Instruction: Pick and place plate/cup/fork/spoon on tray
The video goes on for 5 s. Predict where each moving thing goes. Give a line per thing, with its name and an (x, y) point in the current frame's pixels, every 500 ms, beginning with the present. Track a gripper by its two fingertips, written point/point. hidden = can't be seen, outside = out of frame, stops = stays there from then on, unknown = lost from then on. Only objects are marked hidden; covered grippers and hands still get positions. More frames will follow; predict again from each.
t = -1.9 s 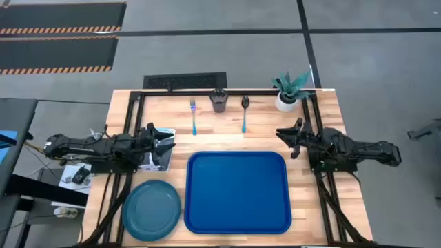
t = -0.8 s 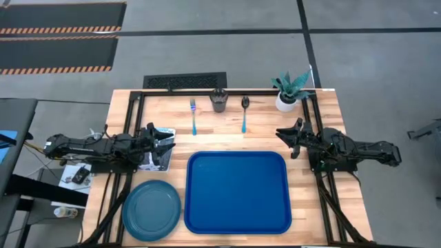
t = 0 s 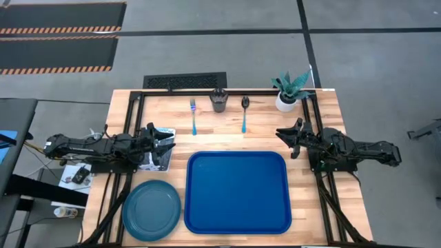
robot's left gripper: (174, 135)/(176, 144) (174, 136)/(175, 143) (173, 134)/(174, 136) (172, 130)/(172, 131) (163, 118)/(159, 119) (145, 99)/(139, 104) (159, 90)/(168, 96) (185, 77)/(195, 82) (203, 84)/(211, 87) (206, 87)/(214, 91) (206, 93)/(214, 98)
robot's right gripper: (276, 133)/(276, 130) (276, 133)/(276, 130) (276, 133)/(276, 130) (276, 133)/(276, 130) (286, 118)/(285, 117) (309, 103)/(304, 99) (281, 105)/(285, 100) (276, 101)/(284, 98) (274, 106)/(282, 104) (268, 109)/(277, 107) (267, 109)/(277, 107)

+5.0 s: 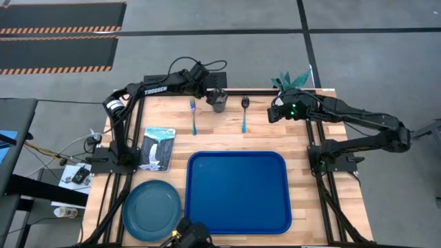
dark translucent cup: (219, 100) (222, 105) (225, 109) (237, 126) (254, 149) (262, 156) (263, 160) (263, 160) (267, 162) stops
robot's left gripper: (206, 93)/(215, 98) (210, 95)/(212, 96) (213, 95)/(213, 95) (235, 132)/(235, 132) (252, 139)/(252, 139) (261, 149)/(261, 149) (260, 150)/(260, 150) (260, 149)/(260, 149) (265, 151)/(267, 157) (249, 140)/(250, 147) (250, 170)/(250, 170)
robot's right gripper: (267, 109)/(277, 107) (267, 110)/(277, 107) (268, 113)/(276, 111) (284, 120)/(293, 119) (287, 120)/(296, 118) stops

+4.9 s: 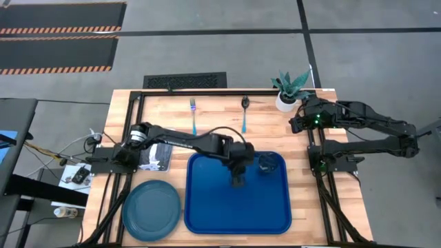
dark translucent cup: (267, 163) (270, 161) (274, 159) stops
robot's left gripper: (246, 170)/(246, 171) (259, 172)/(259, 172) (265, 162)/(265, 162) (231, 162)/(231, 162) (167, 163)/(171, 171) (154, 170)/(159, 178) (151, 172)/(155, 180) (173, 163)/(180, 168) (201, 123)/(208, 128) (177, 155)/(180, 163) (155, 169)/(159, 177)

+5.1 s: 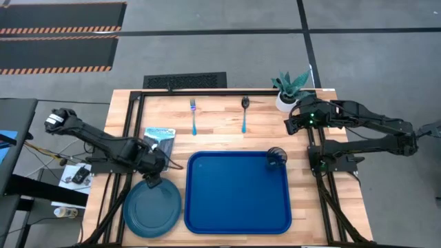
teal round plate: (152, 207) (152, 207) (152, 207) (152, 207) (154, 207) (156, 207) (156, 214) (161, 218) (178, 212) (204, 182) (217, 171)
robot's left gripper: (152, 171)/(156, 179) (151, 175)/(153, 184) (152, 176)/(155, 185) (149, 176)/(152, 184) (149, 180)/(150, 181) (147, 183)/(147, 183) (144, 190)/(144, 190) (145, 195)/(145, 195) (159, 197)/(159, 197) (182, 181)/(182, 181) (193, 170)/(193, 170)

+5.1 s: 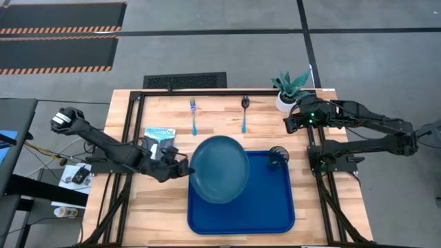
teal round plate: (219, 169) (230, 182) (230, 185) (231, 188) (231, 186) (234, 182) (234, 182) (236, 181) (243, 186) (257, 197) (265, 197)
robot's left gripper: (195, 171)/(195, 171) (203, 175)/(203, 175) (206, 178)/(206, 178) (204, 178)/(204, 178) (204, 176)/(204, 176) (207, 174)/(207, 174) (206, 173)/(206, 173) (207, 175)/(207, 175) (215, 183)/(215, 183) (231, 195)/(231, 195) (236, 191)/(236, 191)
robot's right gripper: (283, 119)/(292, 115) (283, 119)/(292, 115) (283, 119)/(292, 115) (284, 129)/(292, 124) (261, 132)/(265, 128) (268, 151)/(272, 147) (283, 186)/(286, 181) (294, 203)/(297, 197) (321, 217)/(320, 208) (327, 218)/(325, 208) (324, 215)/(323, 204)

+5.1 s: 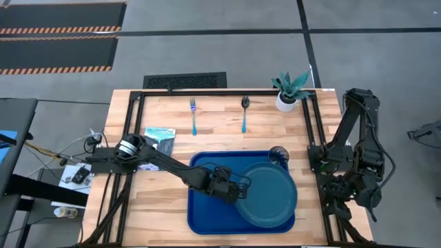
teal round plate: (266, 195) (264, 199) (264, 200) (264, 201) (263, 200) (261, 201) (259, 202) (261, 200) (262, 200) stops
robot's left gripper: (236, 190)/(236, 190) (235, 193)/(235, 193) (236, 196)/(236, 196) (235, 197)/(235, 197) (235, 198)/(235, 198) (232, 195)/(232, 195) (232, 197)/(232, 197) (233, 196)/(233, 196) (235, 196)/(235, 196) stops

